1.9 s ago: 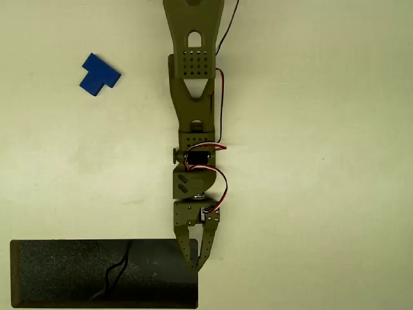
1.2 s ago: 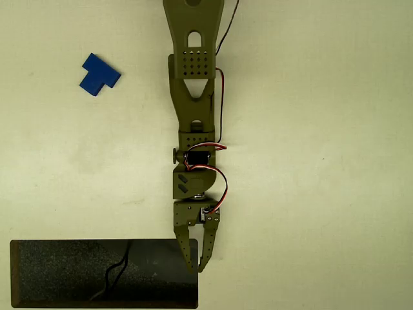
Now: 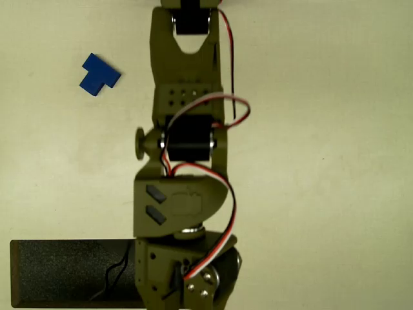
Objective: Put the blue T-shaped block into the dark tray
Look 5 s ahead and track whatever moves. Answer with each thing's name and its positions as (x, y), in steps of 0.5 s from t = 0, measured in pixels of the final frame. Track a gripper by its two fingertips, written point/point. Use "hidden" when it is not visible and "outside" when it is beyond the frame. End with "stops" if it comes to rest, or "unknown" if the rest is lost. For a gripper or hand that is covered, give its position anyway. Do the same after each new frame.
blue T-shaped block: (99, 75) (99, 75) (99, 75) (99, 75) (106, 80) (123, 94) (139, 107) (147, 111) (149, 116) (148, 123) (146, 131)
olive green gripper: outside (170, 230)/(177, 232) (167, 125)/(173, 127) (144, 53)/(149, 54) (115, 46)/(120, 48) (121, 67)/(125, 69) (126, 88)/(131, 90) (122, 104)/(127, 107) (126, 110)/(131, 113) (136, 110)/(141, 113) (144, 113)/(148, 114)

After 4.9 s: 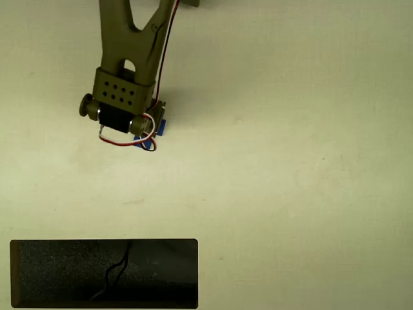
blue T-shaped block: (146, 129) (143, 140) (140, 152) (137, 163) (134, 190) (132, 218) (139, 237) hidden hidden hidden hidden
olive green gripper: (145, 110)/(149, 112) (141, 121)/(146, 123) (138, 132)/(143, 133) (135, 142)/(139, 144) (132, 171)/(137, 172) (129, 199)/(134, 201) (126, 229)/(131, 230) (132, 263)/(138, 263) (163, 275)/(168, 275) (181, 272)/(185, 272) (183, 271)/(187, 271)

